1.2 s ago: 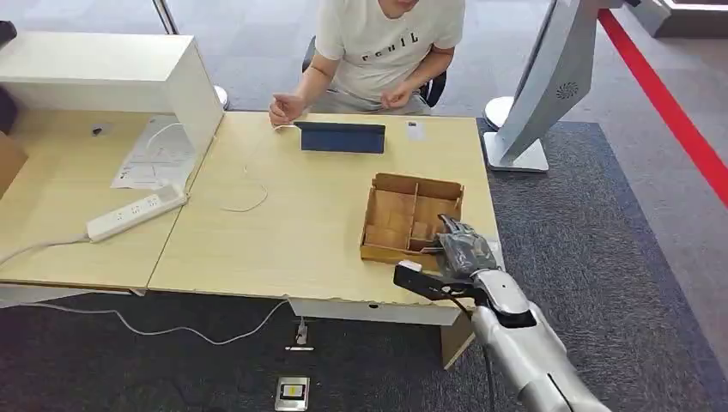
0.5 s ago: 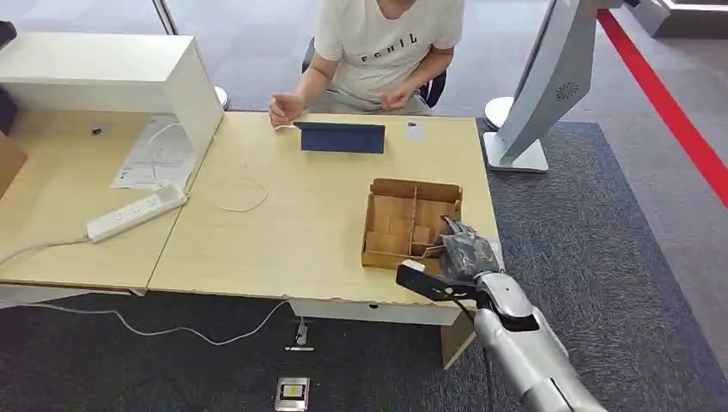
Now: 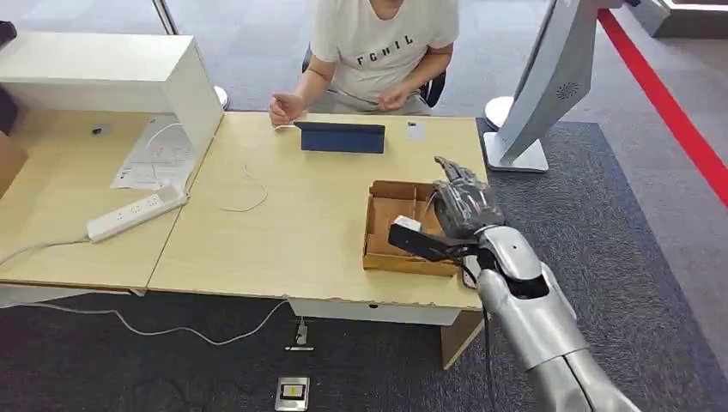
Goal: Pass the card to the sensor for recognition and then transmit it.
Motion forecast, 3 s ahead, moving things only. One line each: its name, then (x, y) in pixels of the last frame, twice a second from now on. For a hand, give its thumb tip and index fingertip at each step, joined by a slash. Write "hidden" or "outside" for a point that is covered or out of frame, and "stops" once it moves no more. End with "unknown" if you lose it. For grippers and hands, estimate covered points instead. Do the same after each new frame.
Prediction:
small tan card: (431, 204) (410, 157) (397, 136) (401, 147) (410, 145) (423, 140) (436, 135)
five-fingered robot hand: (433, 199)/(437, 160) (411, 144)/(415, 104) (399, 122)/(400, 78) (396, 149)/(394, 102) (391, 165)/(387, 120) outside outside
human hand on the right: (382, 96)/(380, 106) (384, 94)/(381, 106) (388, 99)/(381, 113) (395, 113)/(389, 132) (402, 123)/(406, 144) (413, 124)/(419, 139) (423, 124)/(431, 134)

